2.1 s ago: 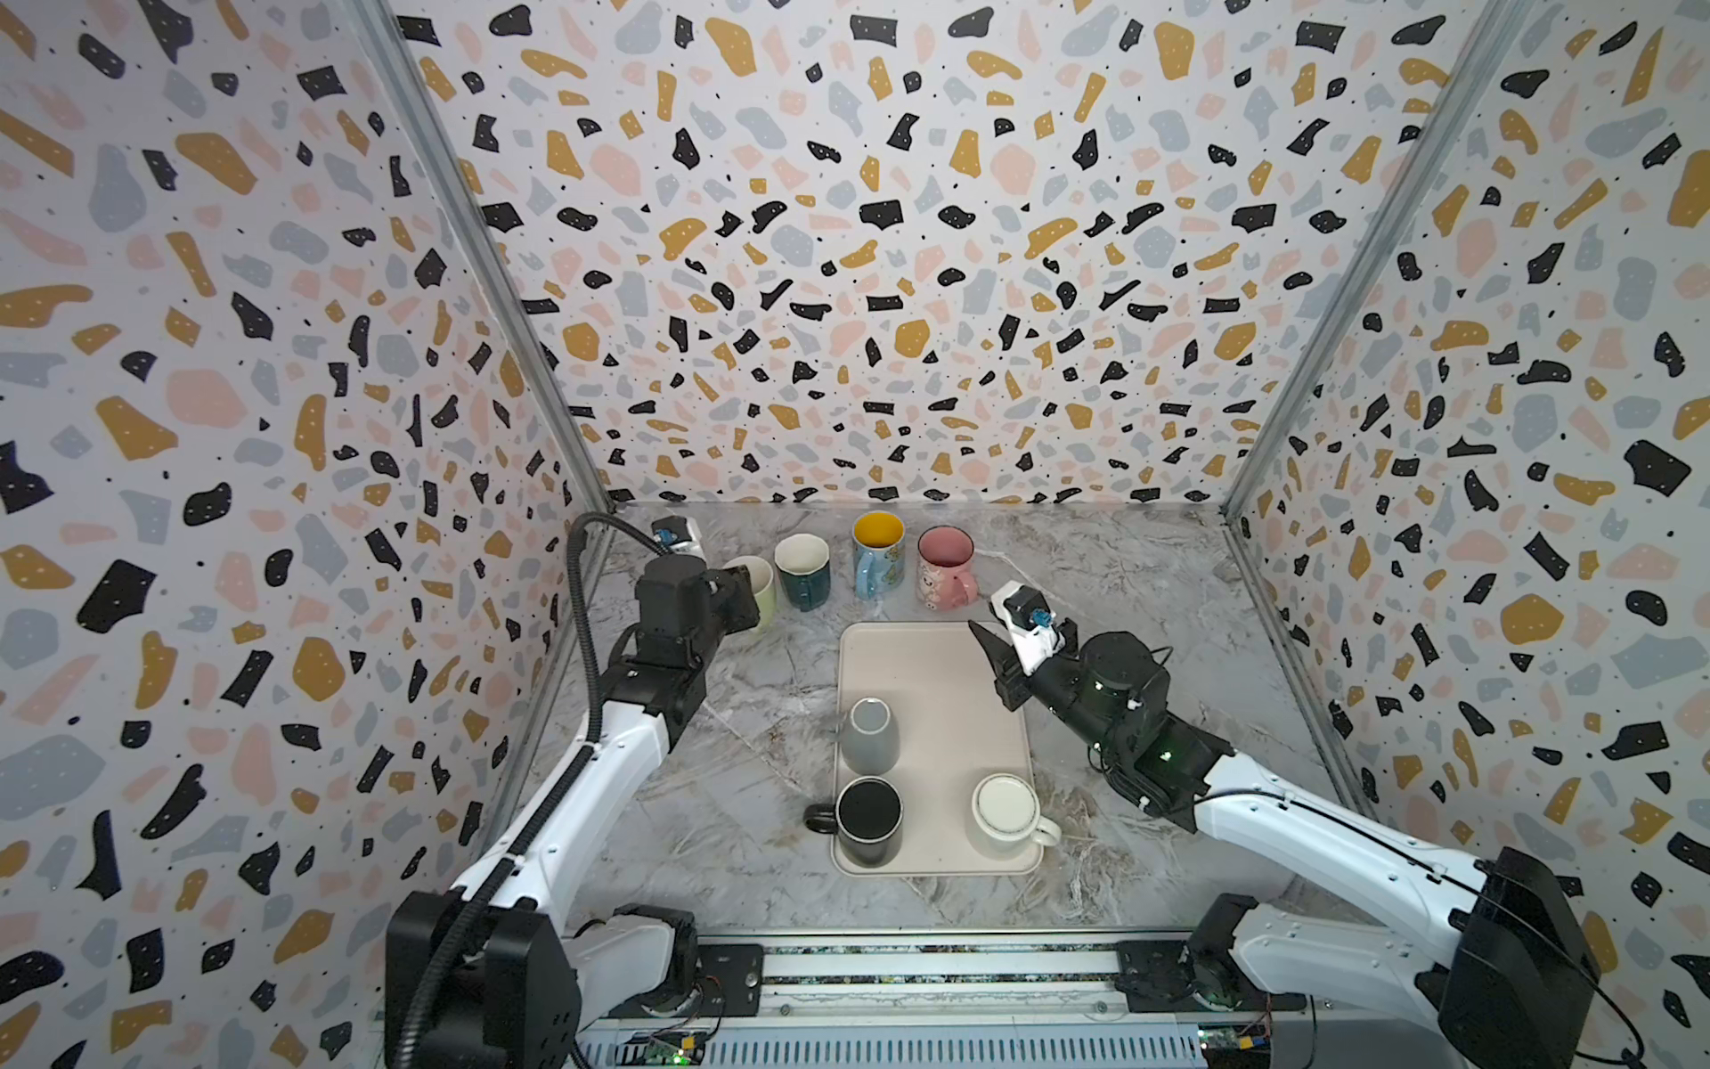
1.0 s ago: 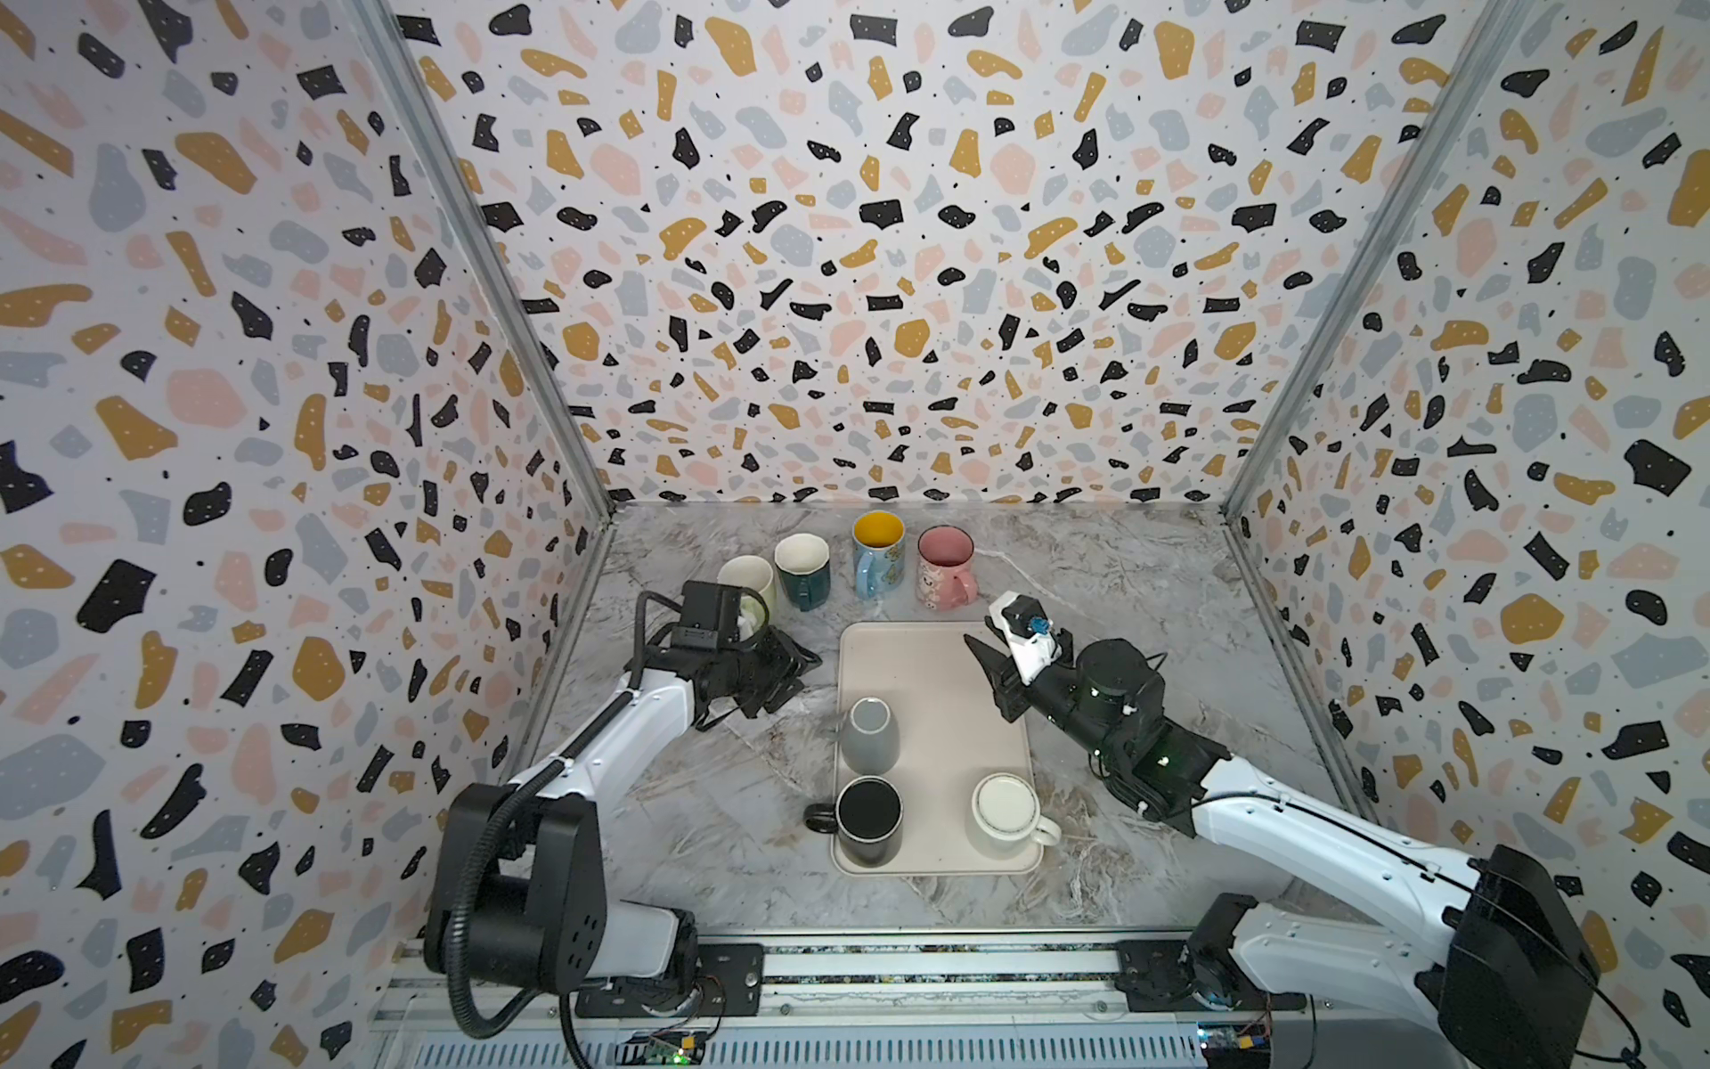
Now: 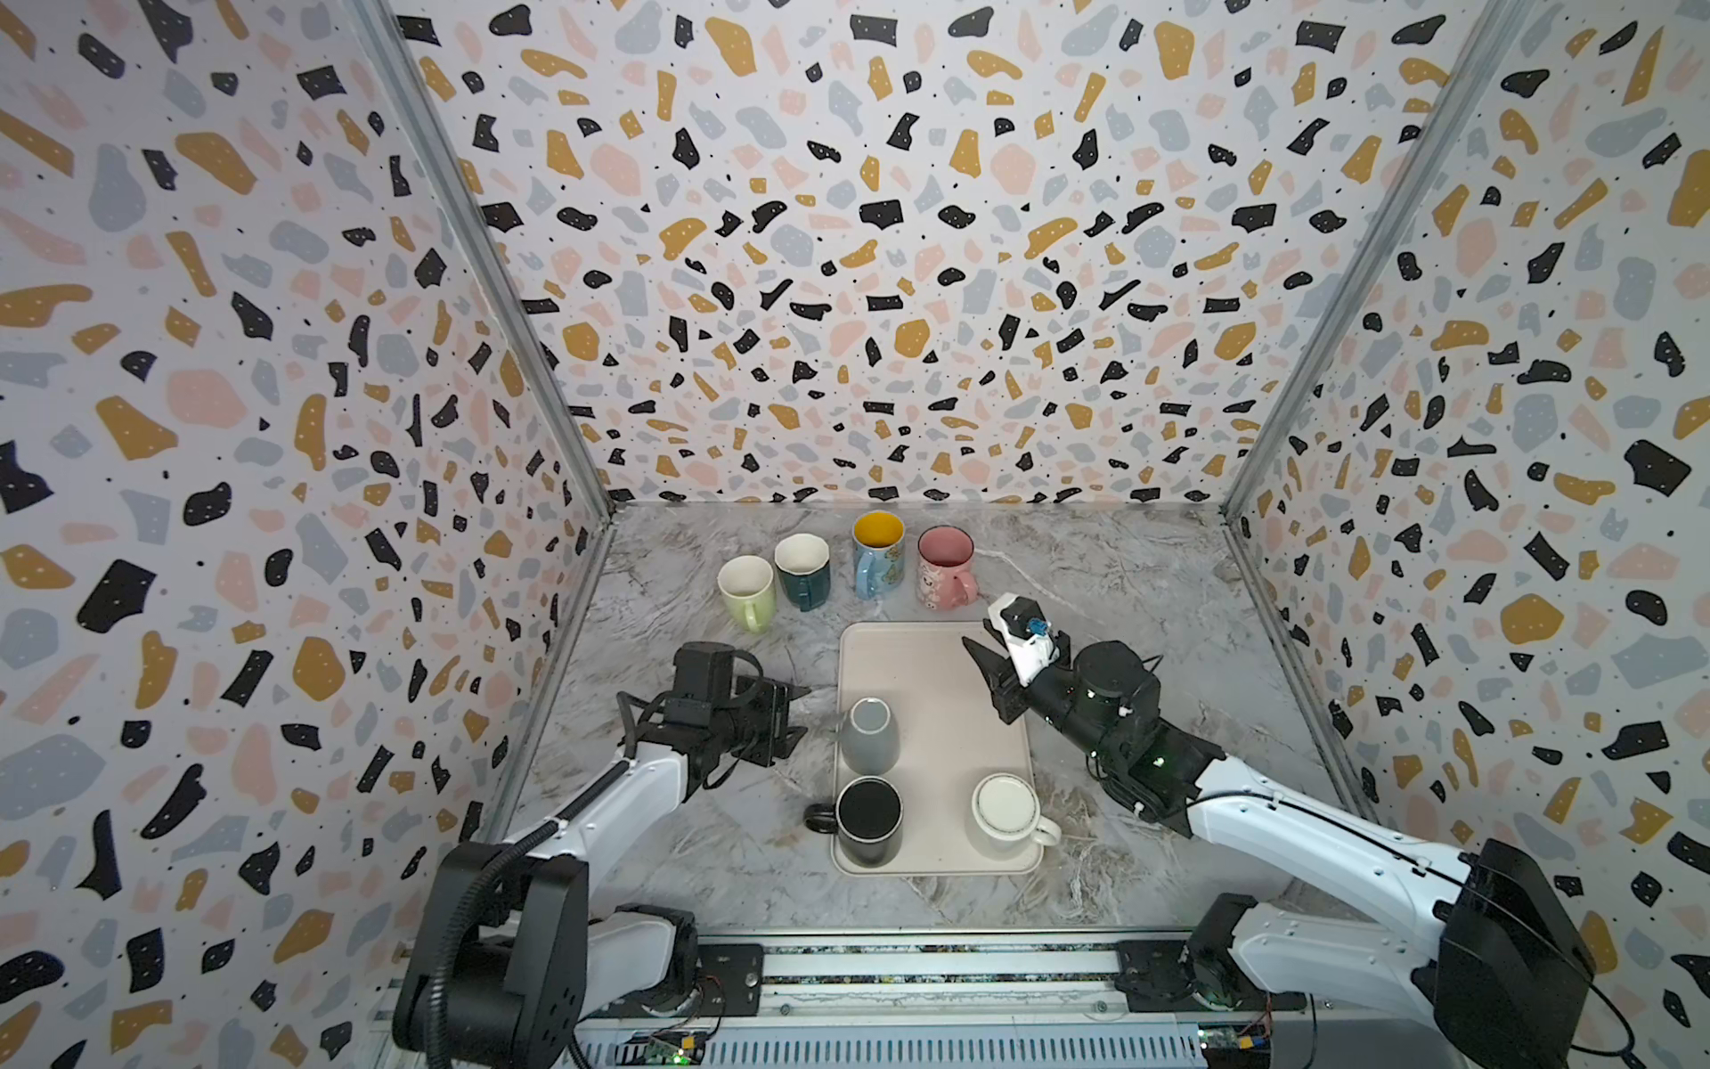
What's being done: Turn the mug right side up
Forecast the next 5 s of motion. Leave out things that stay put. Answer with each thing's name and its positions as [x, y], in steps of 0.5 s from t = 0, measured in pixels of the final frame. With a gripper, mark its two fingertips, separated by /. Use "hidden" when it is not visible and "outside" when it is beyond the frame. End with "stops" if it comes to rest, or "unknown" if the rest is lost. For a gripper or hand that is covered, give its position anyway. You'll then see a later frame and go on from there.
gray mug: [868, 735] [868, 735] [868, 735] [868, 732] [868, 727] [870, 722] [871, 703] [866, 671] [863, 668] hidden [887, 644]
robot's left gripper: [808, 723]/[809, 689] [828, 731]/[830, 697] [835, 721]/[837, 693] [842, 710]/[844, 690] [850, 700]/[851, 686] [862, 688]/[863, 686] [870, 654]/[871, 653] [879, 612]/[880, 611] [890, 613]/[890, 613] [916, 624]/[917, 625] [921, 642]/[922, 643]

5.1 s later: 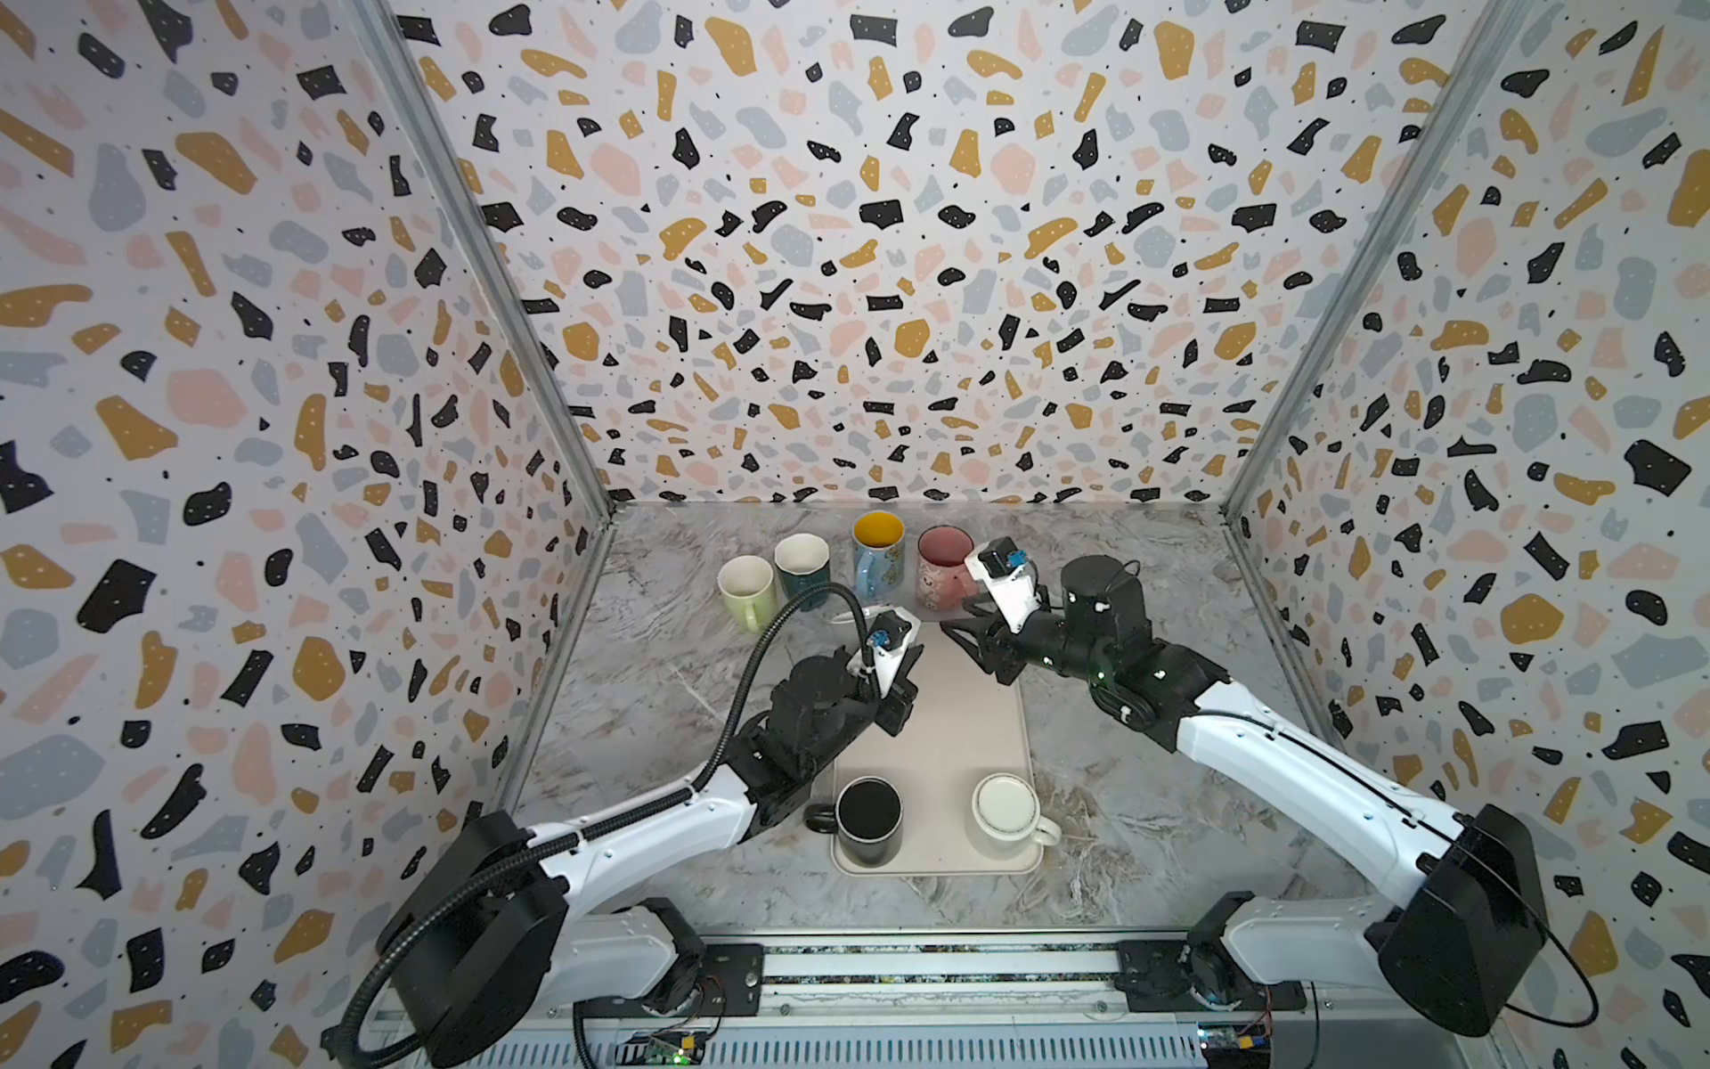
gray mug: [887, 644] [884, 641] [880, 637] [877, 637] [874, 639] [888, 631] [918, 624] [948, 619] [988, 597] [1023, 567] [1021, 569]
robot's left gripper: [921, 643]/[922, 643] [931, 643]/[933, 644] [939, 650]/[940, 651] [941, 658]/[942, 659] [933, 658]/[934, 659] [929, 649]/[937, 656] [921, 616]/[935, 626] [917, 590]/[935, 600] [890, 572]/[908, 578] [878, 570]/[892, 572] [878, 571]/[891, 573]
robot's right gripper: [940, 627]/[959, 607] [921, 651]/[935, 629] [918, 651]/[930, 632] [911, 654]/[918, 643] [910, 655]/[914, 649] [915, 646]/[919, 641] [934, 655]/[939, 650] [969, 635]/[976, 631] [1008, 613]/[1016, 609] [1036, 583]/[1044, 581] [1033, 582]/[1041, 580]

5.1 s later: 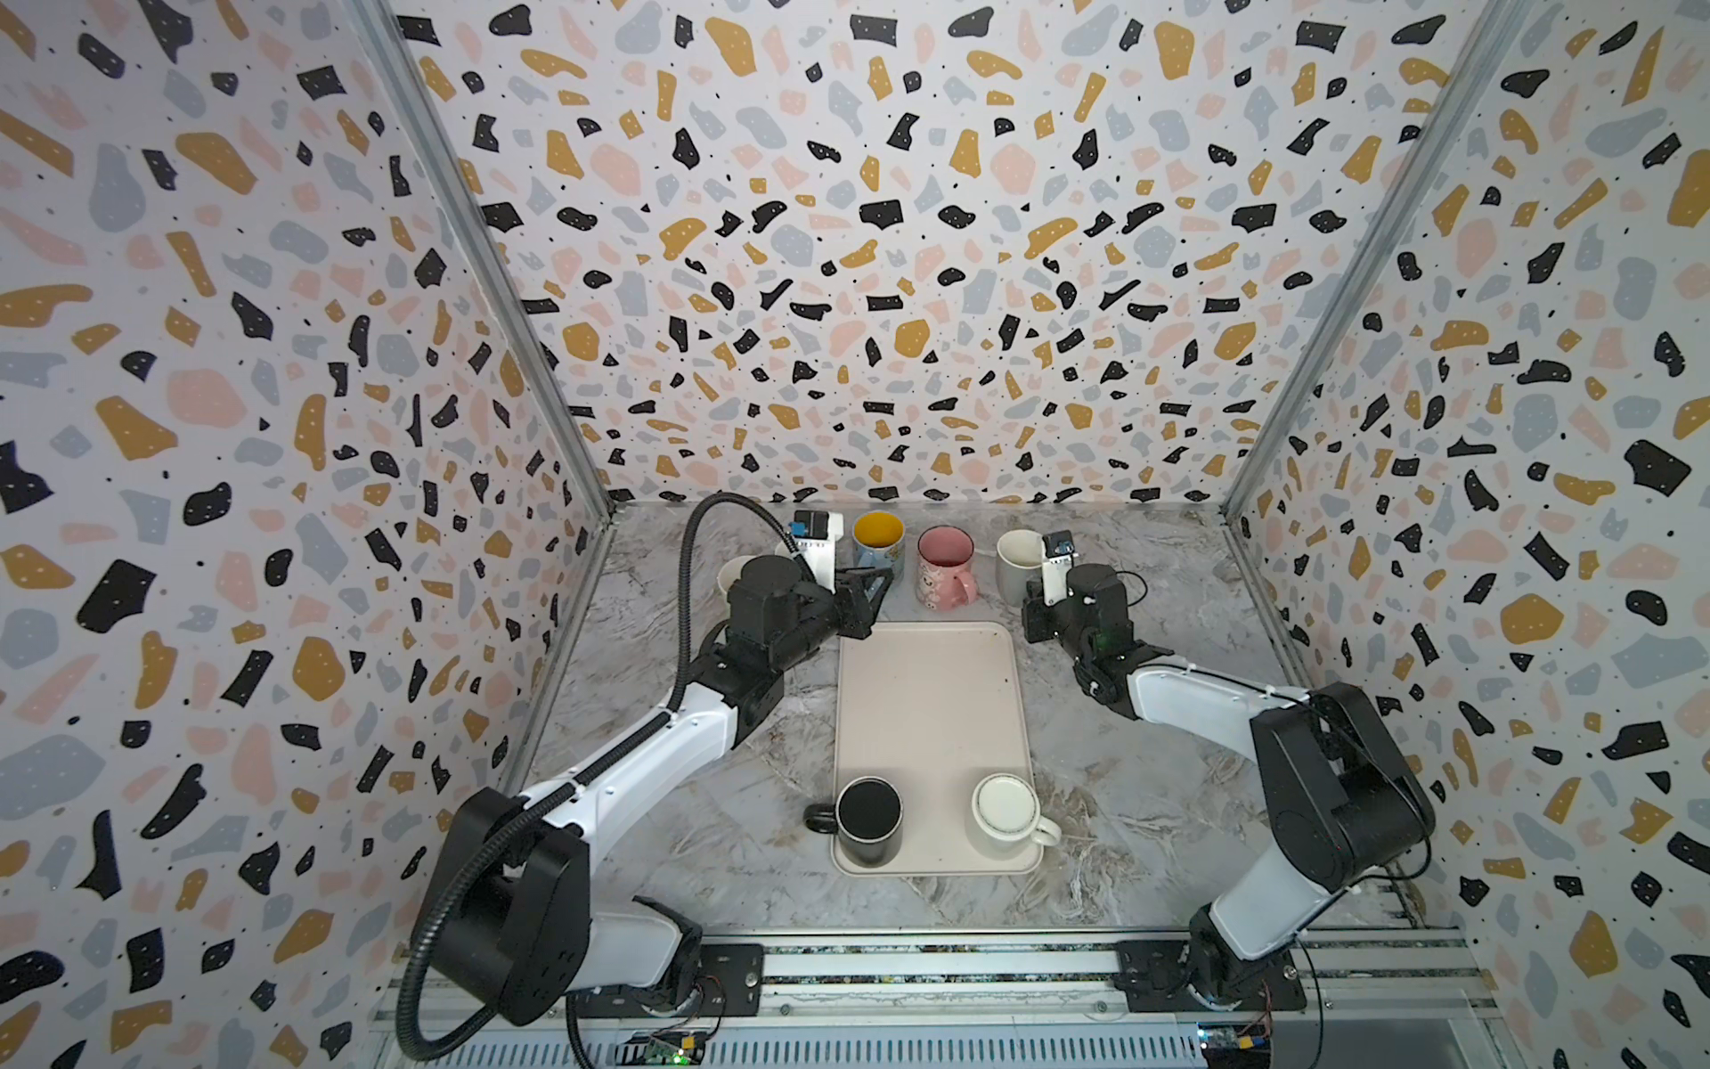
robot's left gripper: [877, 571]/[890, 572] [876, 571]/[890, 573] [875, 571]/[890, 573] [876, 571]/[890, 573] [877, 572]/[891, 574] [877, 573]/[891, 575] [877, 572]/[891, 574] [850, 579]/[869, 581] [825, 567]/[847, 569] stops
robot's right gripper: [1030, 584]/[1038, 583] [1022, 583]/[1029, 582] [1017, 592]/[1025, 591] [1017, 595]/[1024, 593] [1018, 594]/[1025, 593] [1019, 592]/[1029, 590] [1017, 594]/[1041, 591] [1047, 583]/[1087, 586] [1060, 698]/[1079, 724] [1052, 753]/[1065, 791] [1042, 817]/[1055, 860]

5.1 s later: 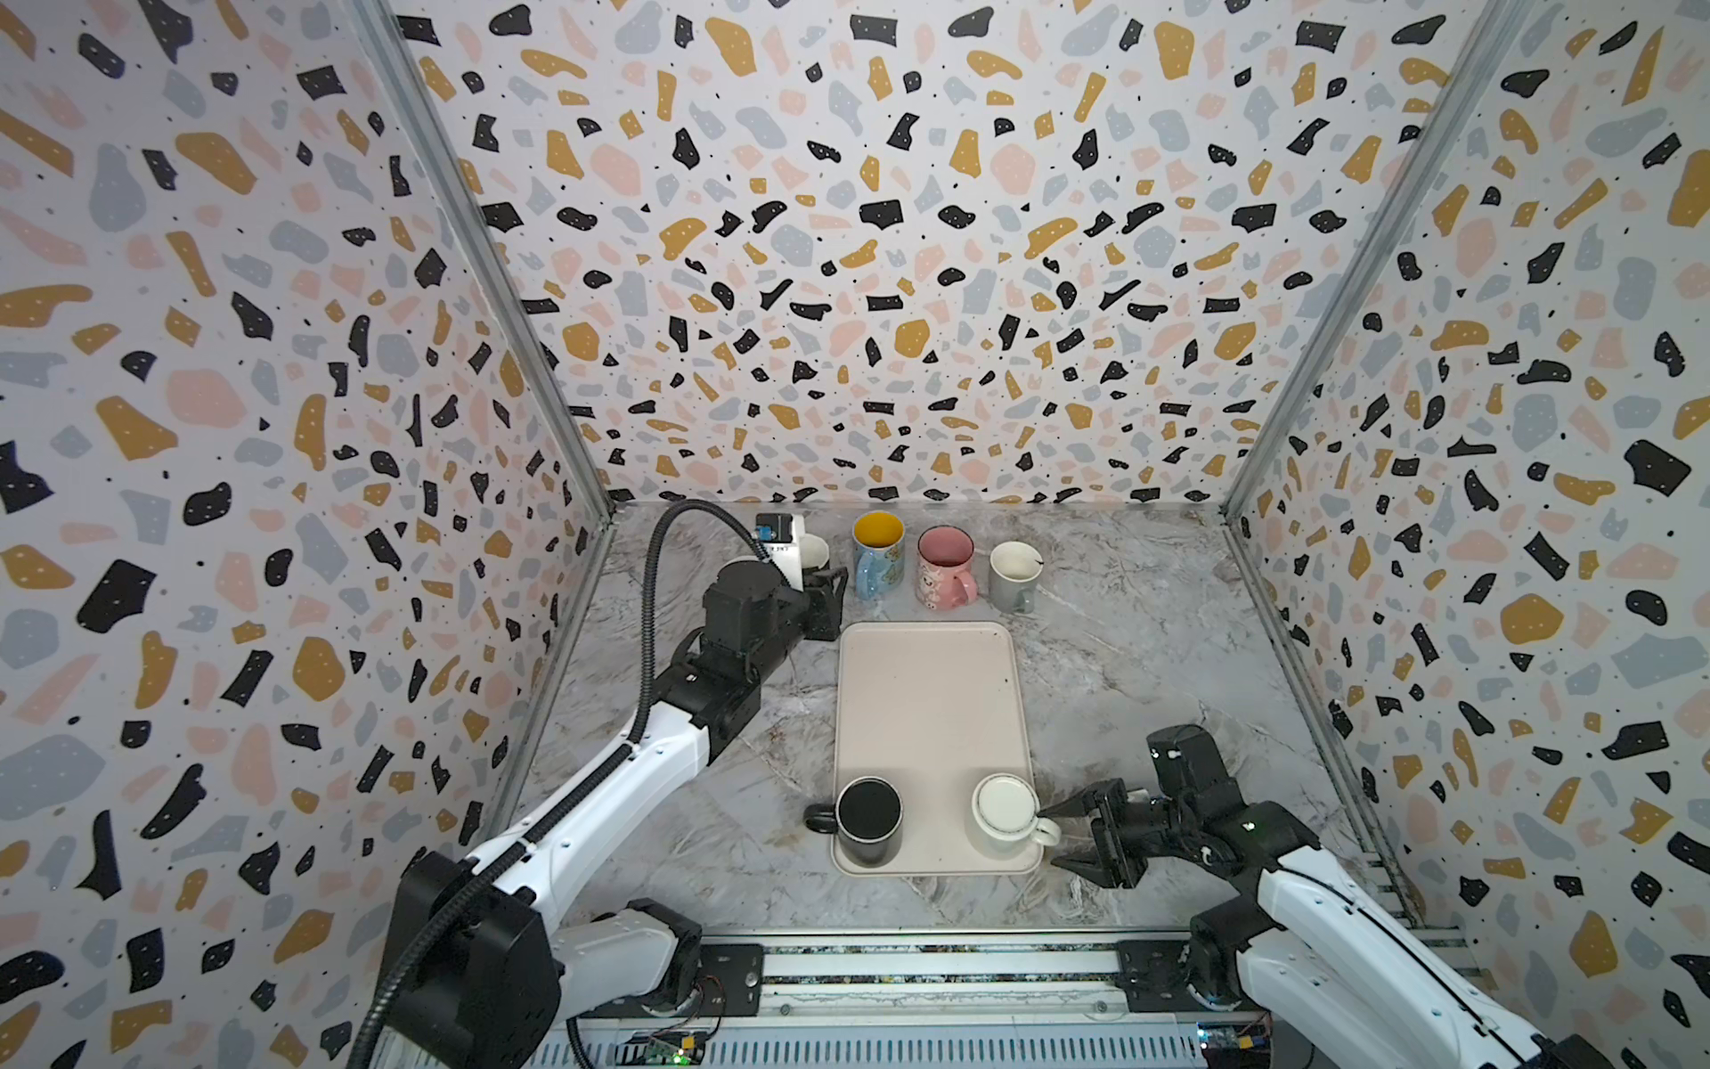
white mug with red interior: [1007, 815] [1006, 813] [1002, 808] [1002, 804] [1004, 811] [1006, 810] [1008, 768] [1010, 719] [982, 681] [963, 663] [954, 643]
robot's left gripper: [821, 570]/[844, 570] [820, 572]/[844, 572] [819, 572]/[843, 573] [818, 573]/[842, 574] [817, 575]/[841, 575] [817, 577]/[841, 577] [818, 580]/[843, 580] [822, 581]/[846, 582] [834, 560]/[858, 561] [855, 555]/[878, 561] [870, 576]/[892, 588]
robot's right gripper: [1040, 817]/[1052, 861] [1043, 807]/[1048, 850] [1039, 789]/[1041, 824] [1038, 776]/[1038, 810] [1032, 777]/[1032, 797] [1027, 775]/[1027, 785] [1016, 715]/[1016, 723] [997, 668]/[999, 673] [950, 659]/[954, 658] [917, 689]/[922, 682] [902, 694]/[906, 685]

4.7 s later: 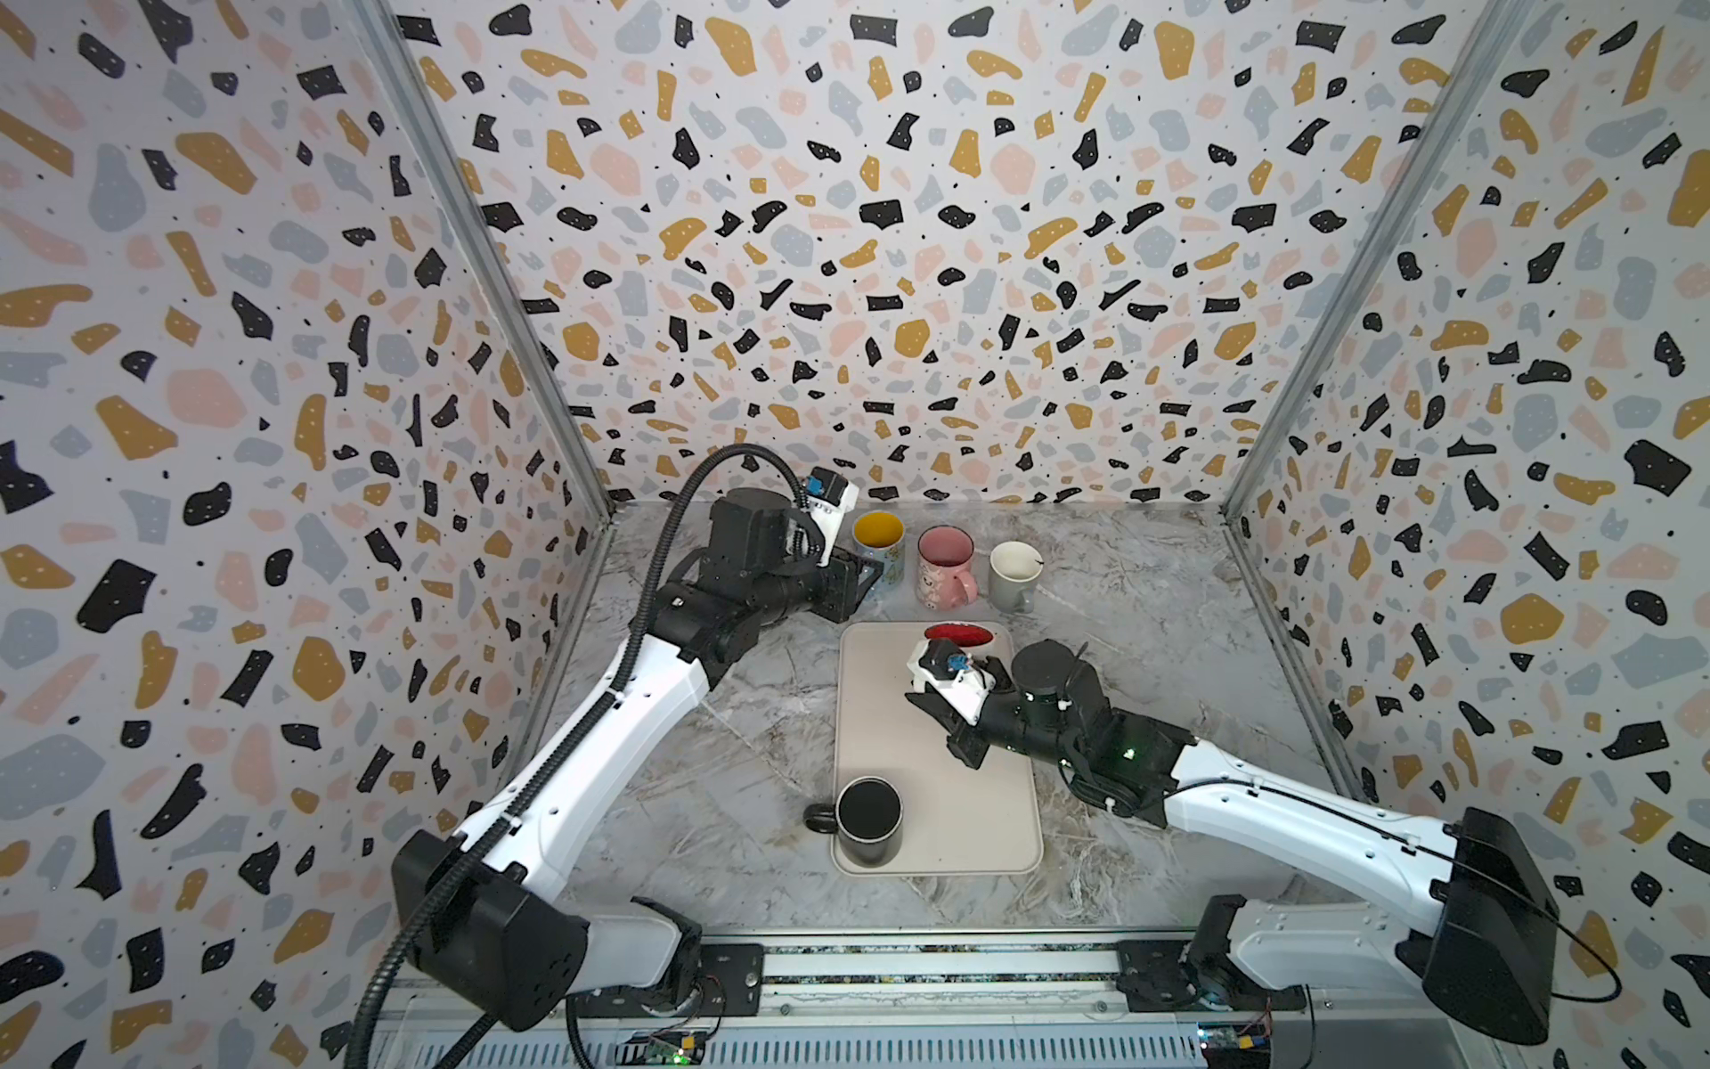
white mug with red interior: [957, 657] [951, 631] [943, 623] [934, 622] [933, 620] [935, 620] [936, 621] [937, 622] [933, 619] [915, 612] [864, 613]
robot's left gripper: [860, 559]/[883, 568] [874, 597]/[896, 611] [885, 618]/[908, 637] [896, 632]/[918, 653] [895, 637]/[918, 659] [897, 638]/[916, 656] [909, 651]/[913, 654] [911, 651]/[914, 655] [909, 644]/[914, 648] [894, 641]/[899, 644] [847, 646]/[852, 648]
robot's right gripper: [908, 696]/[912, 688] [902, 680]/[906, 671] [895, 672]/[899, 663] [886, 672]/[889, 665] [885, 660]/[889, 652] [885, 662]/[889, 655] [889, 666]/[892, 659] [891, 668]/[895, 661] [893, 670]/[899, 658] [908, 654]/[918, 640] [928, 653]/[940, 638]

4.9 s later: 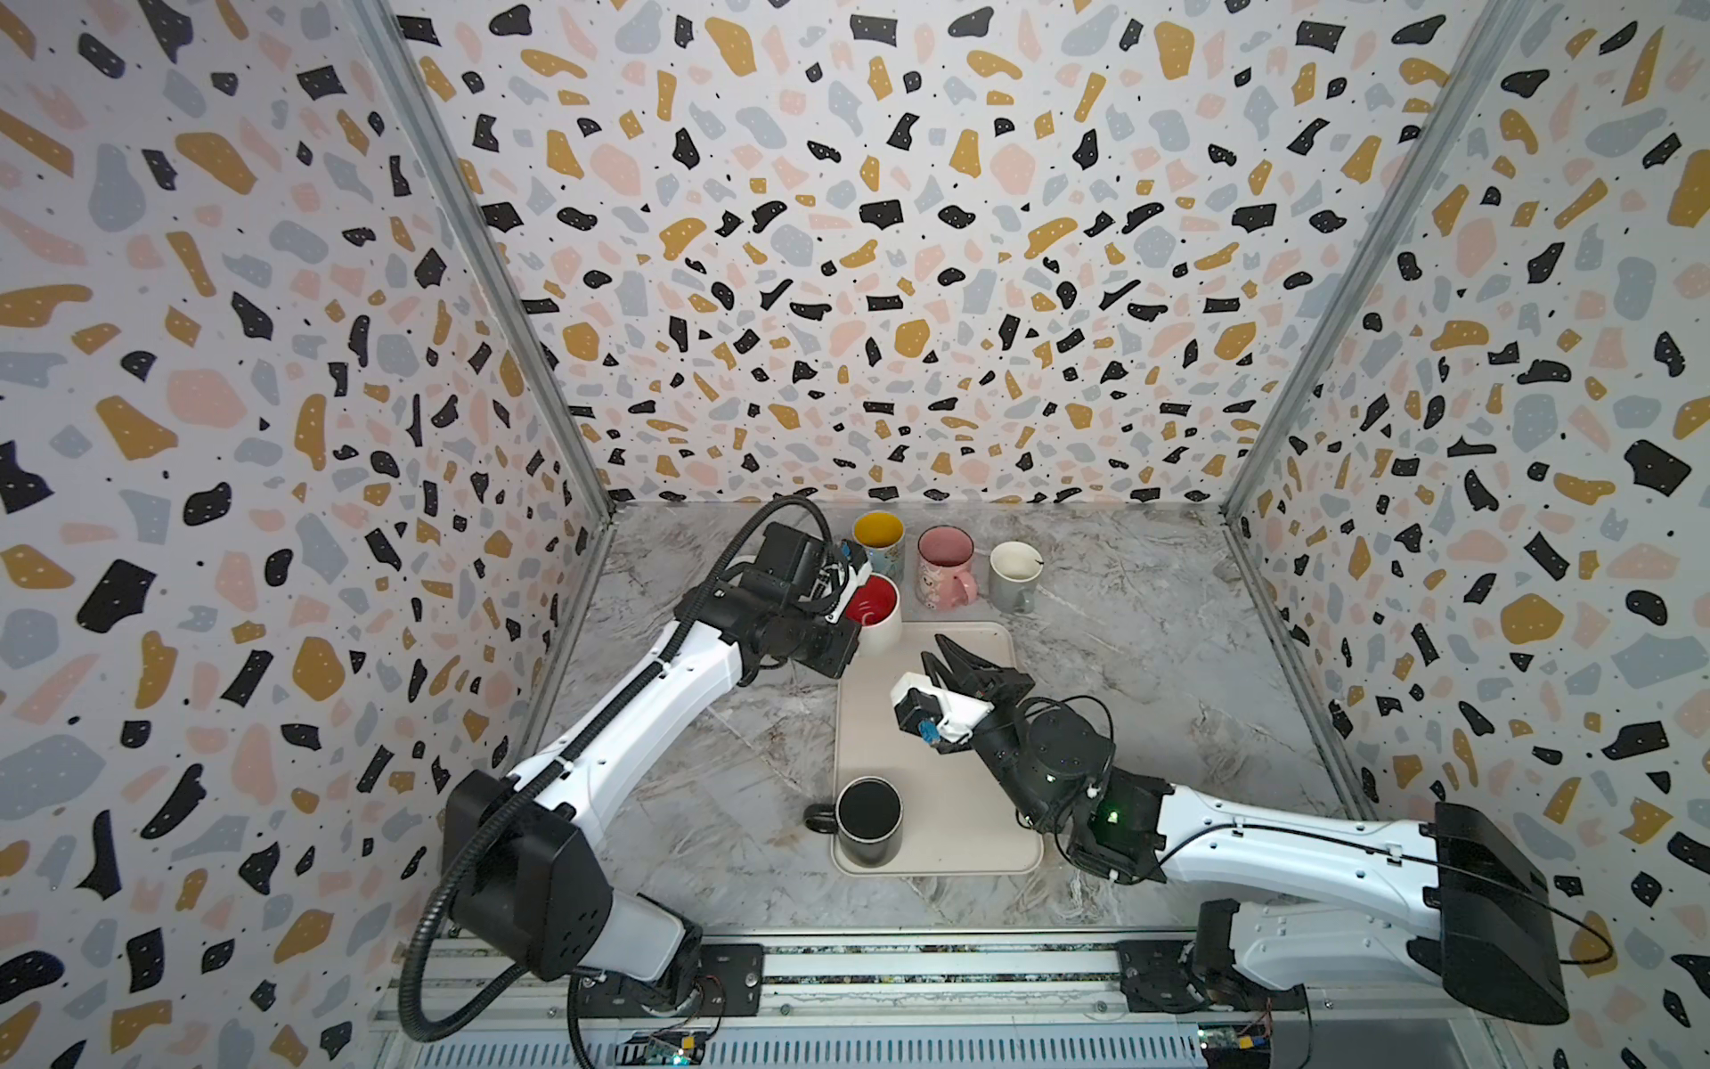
white mug with red interior: [868, 612] [835, 621] [815, 630] [809, 634] stops
robot's left gripper: [853, 642]/[858, 644] [823, 651]/[828, 652] [808, 658]/[814, 658] [805, 660]/[810, 660] [802, 665]/[808, 665] [802, 668]/[808, 668] [802, 671]/[812, 671] [802, 677]/[817, 676] [797, 659]/[818, 659] [808, 694]/[830, 694] [804, 748]/[827, 738]
robot's right gripper: [926, 653]/[939, 638] [963, 642]/[979, 628] [964, 642]/[982, 628] [966, 643]/[983, 629] [965, 644]/[984, 629] [965, 645]/[984, 629] [963, 645]/[983, 629] [961, 647]/[980, 632] [956, 650]/[977, 633] [952, 655]/[976, 635] [956, 669]/[981, 648]

